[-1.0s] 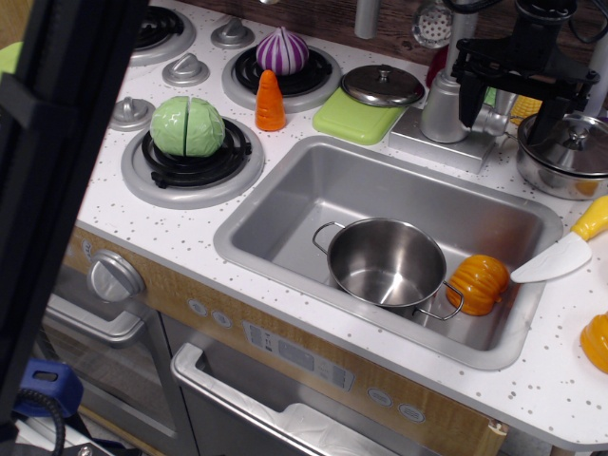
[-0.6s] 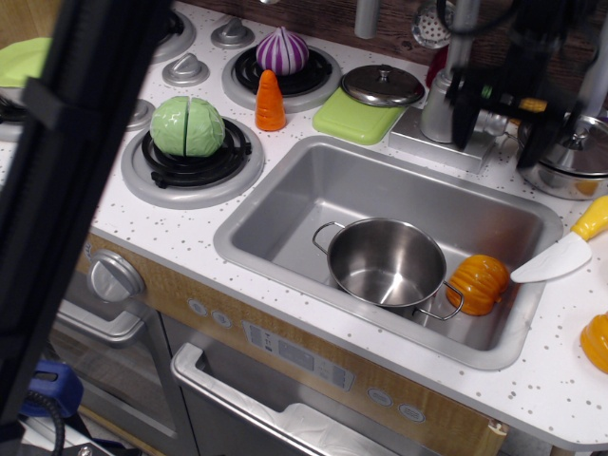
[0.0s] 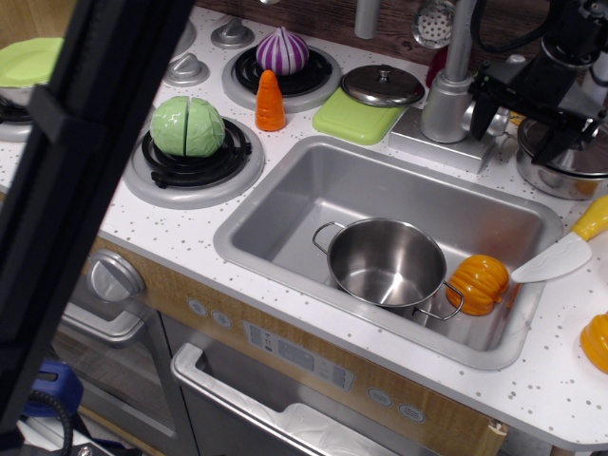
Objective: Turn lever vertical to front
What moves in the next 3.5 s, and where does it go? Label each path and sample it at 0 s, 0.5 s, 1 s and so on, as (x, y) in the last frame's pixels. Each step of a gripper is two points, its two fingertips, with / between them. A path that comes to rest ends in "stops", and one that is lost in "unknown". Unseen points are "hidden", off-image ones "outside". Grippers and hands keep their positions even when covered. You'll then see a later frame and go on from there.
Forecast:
silver faucet lever: (507, 93) (507, 93) (507, 93) (507, 93) (507, 93) (503, 104) (495, 123) (489, 134)
black gripper: (476, 140)/(540, 162) (481, 114)/(544, 138) (481, 89)/(545, 115) (479, 73)/(537, 97) (492, 82)/(524, 94) (483, 110)/(518, 118) (471, 143)/(505, 148) (466, 157)/(501, 160)

